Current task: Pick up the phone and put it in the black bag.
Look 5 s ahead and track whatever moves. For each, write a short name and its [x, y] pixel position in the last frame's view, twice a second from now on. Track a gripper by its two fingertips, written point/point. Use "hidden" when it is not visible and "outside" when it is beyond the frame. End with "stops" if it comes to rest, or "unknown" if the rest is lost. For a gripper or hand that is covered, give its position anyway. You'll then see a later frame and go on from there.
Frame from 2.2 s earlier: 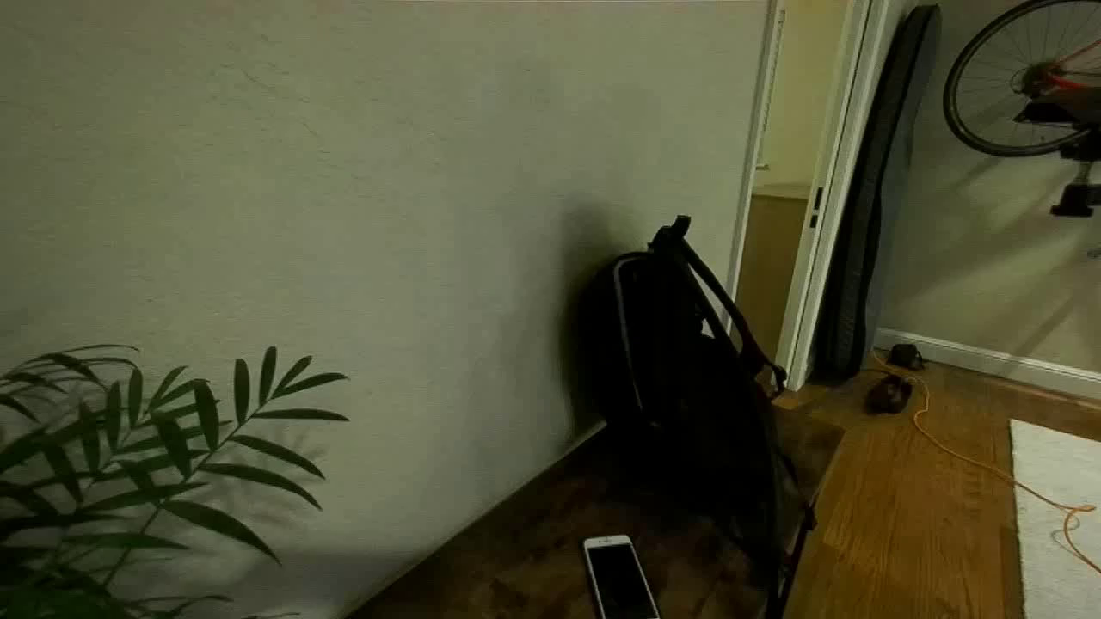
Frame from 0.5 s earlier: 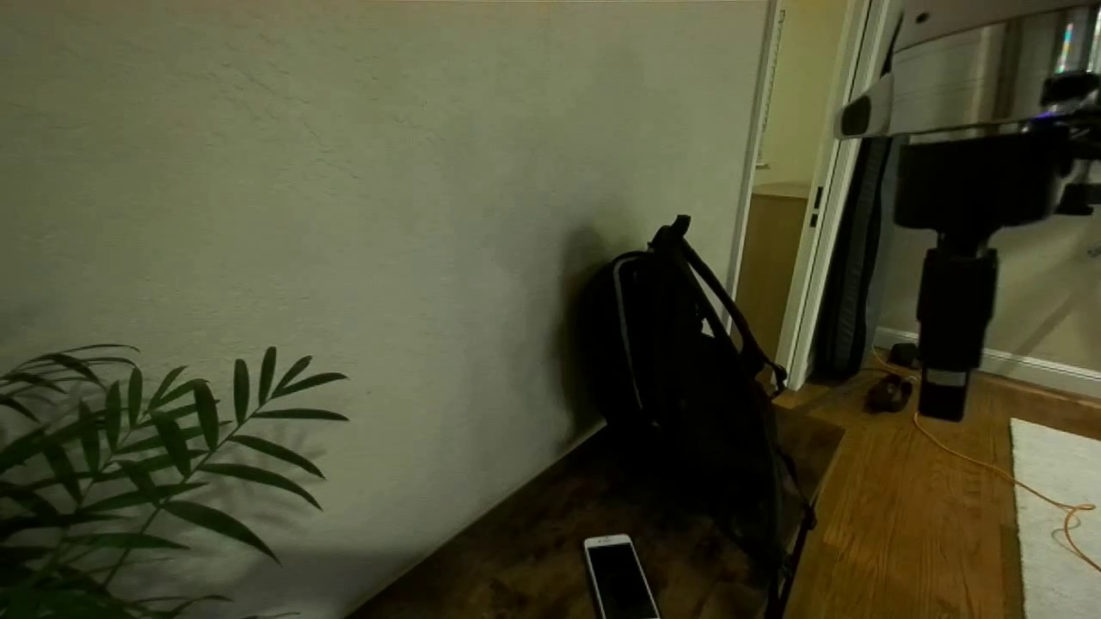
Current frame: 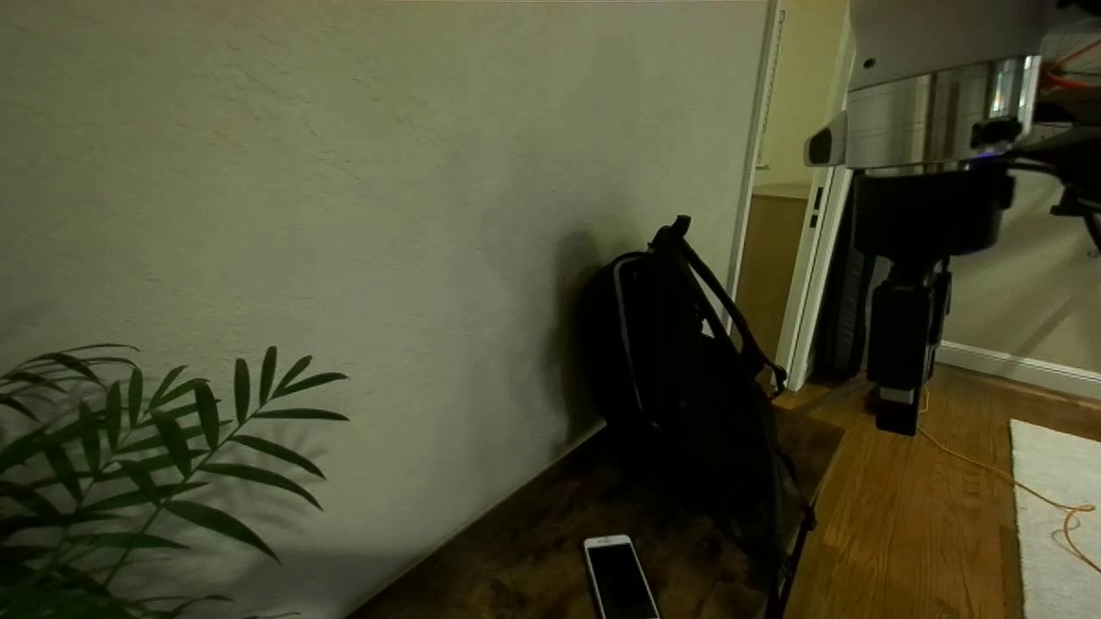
black two-finger gripper: [895, 433]/[913, 409] [848, 459]/[888, 416] [748, 511]/[809, 464] [697, 513]/[772, 487] [680, 514]/[757, 493] [656, 517]/[735, 502] [633, 531]/[712, 520] [611, 545]/[690, 539] [596, 565]/[672, 558] [585, 583]/[661, 574] [584, 595]/[658, 585]

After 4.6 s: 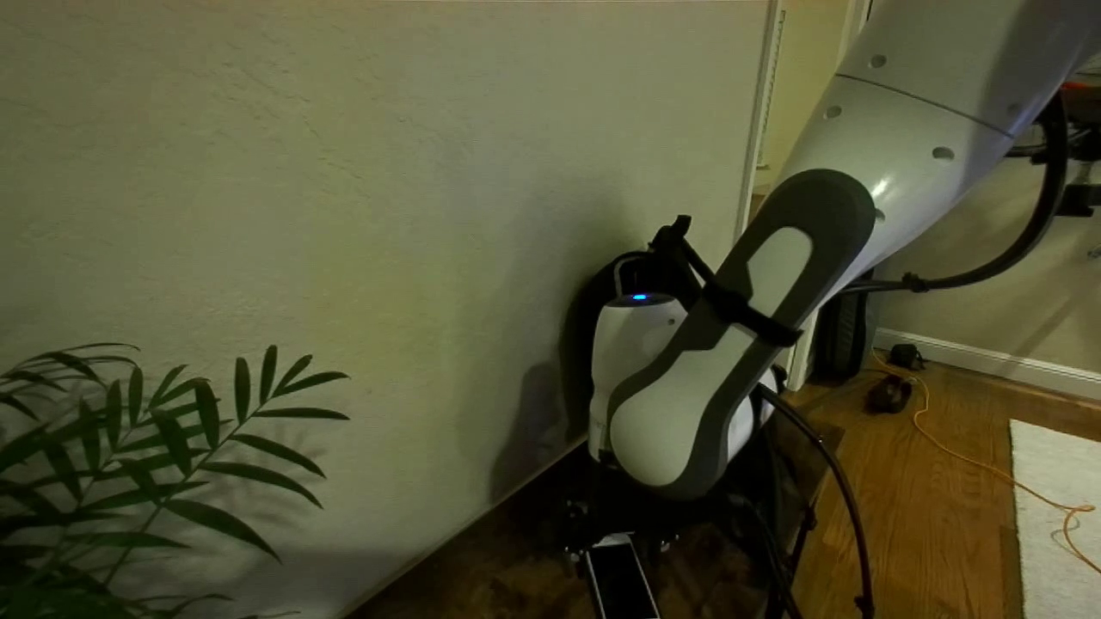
black two-finger gripper: [583, 586]/[659, 578] [585, 598]/[657, 587] [587, 600]/[659, 589] [588, 603]/[661, 591] [593, 607]/[661, 593] [601, 609]/[656, 594] [608, 606]/[651, 590] [602, 595]/[658, 578] [591, 566]/[662, 552] [583, 553]/[659, 543] [577, 557]/[653, 548]

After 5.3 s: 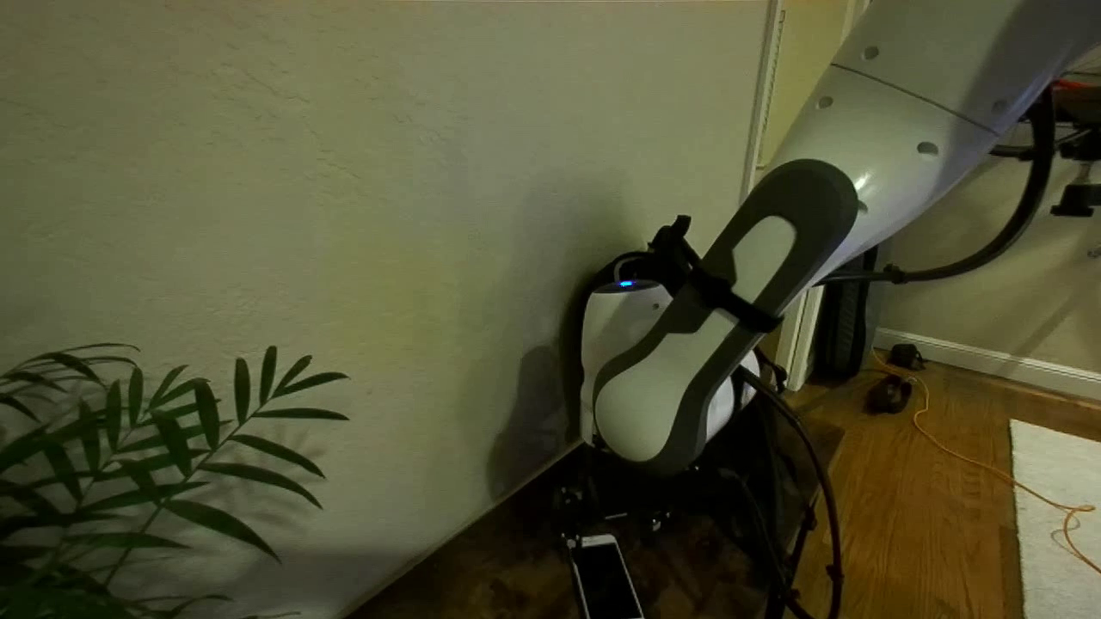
white smartphone: [607, 586] [607, 586] [607, 586] [607, 586] [606, 584] [600, 552] [593, 509] [586, 466] [586, 403] [592, 351] [599, 342]
black two-finger gripper: [573, 561]/[650, 552] [569, 577]/[647, 565] [569, 592]/[642, 574] [571, 590]/[634, 576] [571, 586]/[632, 573] [566, 551]/[626, 539] [560, 506]/[618, 494] [554, 461]/[610, 449] [555, 399]/[609, 387] [563, 349]/[614, 338] [572, 336]/[621, 325]

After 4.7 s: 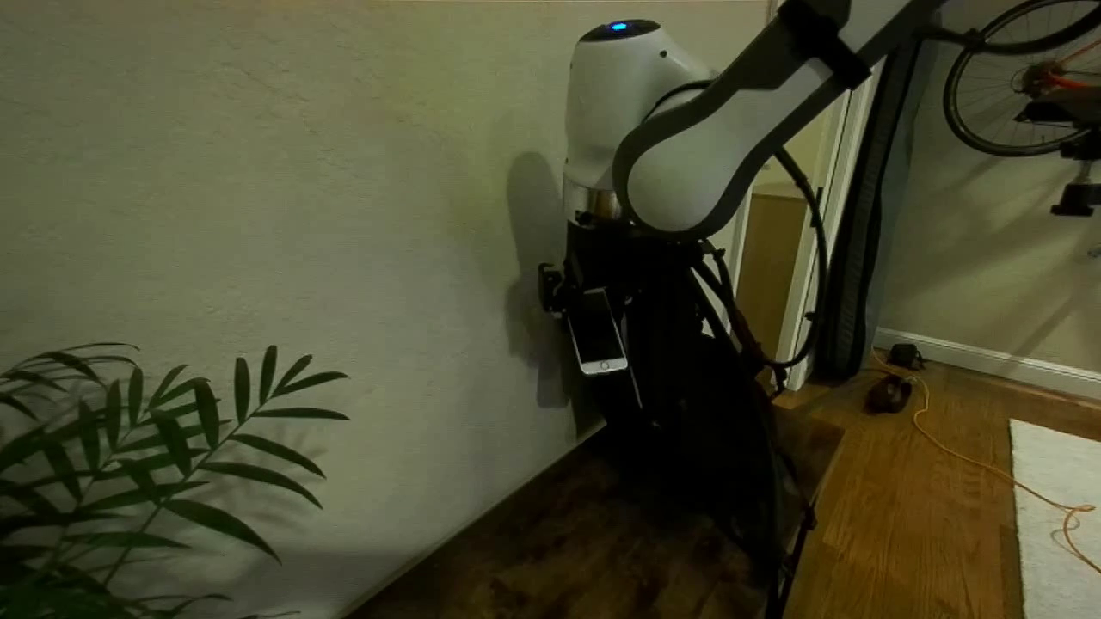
white smartphone: [595, 330] [602, 352] [609, 373] [616, 394] stops
black two-finger gripper: [568, 328]/[618, 318] [576, 342]/[623, 332] [585, 355]/[629, 345] [593, 368]/[635, 358] [589, 376]/[632, 364] [589, 389]/[632, 374] [591, 403]/[633, 385] [592, 415]/[633, 394] stops

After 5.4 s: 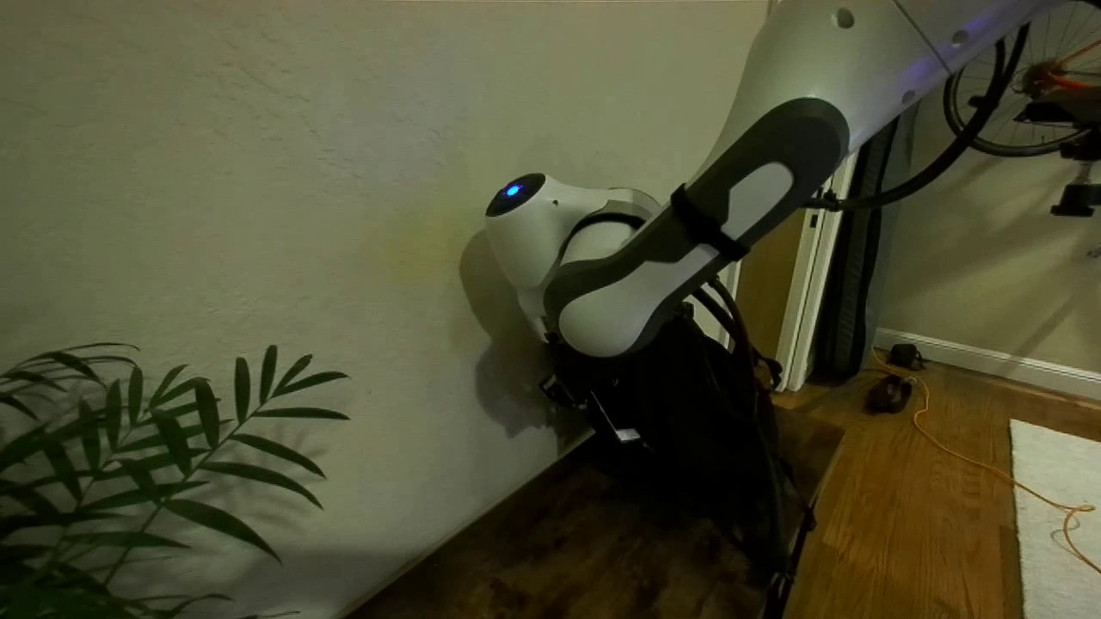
black backpack: [685, 397] [681, 397] [677, 397] [674, 396] [671, 394] [668, 389] [659, 393] [650, 397] [641, 402] [640, 402] [654, 400]
black two-finger gripper: [599, 418]/[636, 395] [601, 408]/[638, 386] [603, 398]/[639, 377] [605, 390]/[641, 370] [607, 383]/[643, 365] [609, 375]/[647, 358] [602, 371]/[641, 355] [594, 366]/[634, 351] [580, 365]/[623, 351] [578, 369]/[621, 356] [597, 363]/[639, 349]

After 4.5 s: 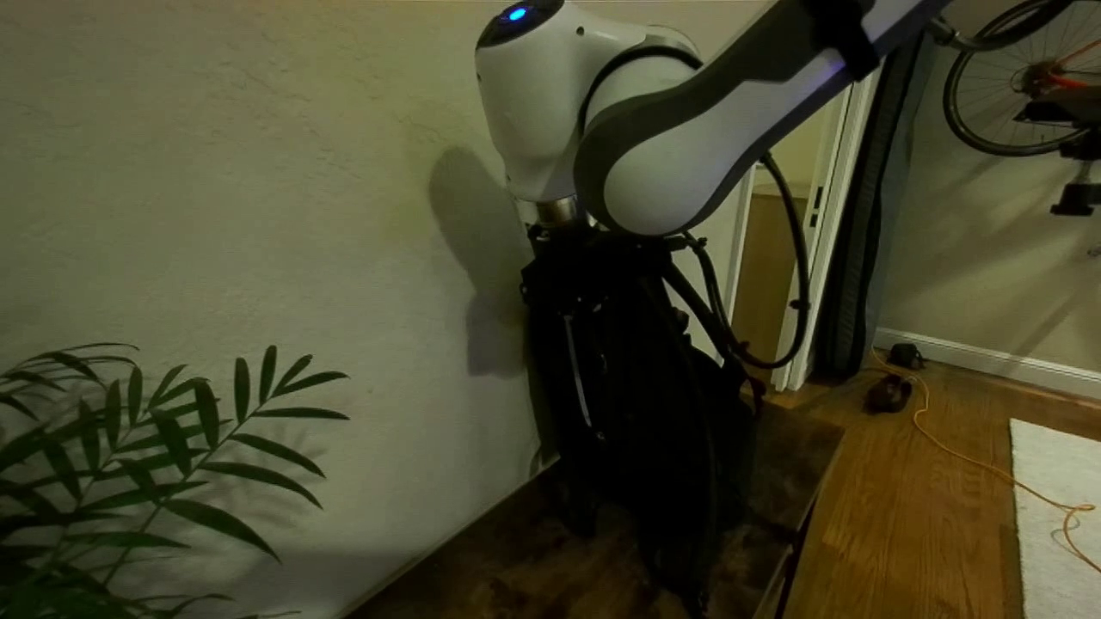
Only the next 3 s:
black backpack: [640, 402] [655, 399] [667, 399] stops
black two-finger gripper: [578, 370]/[621, 356] [599, 363]/[640, 349] [613, 366]/[657, 352] [607, 394]/[667, 377] [591, 388]/[658, 373] [551, 356]/[625, 350] [528, 370]/[614, 368]

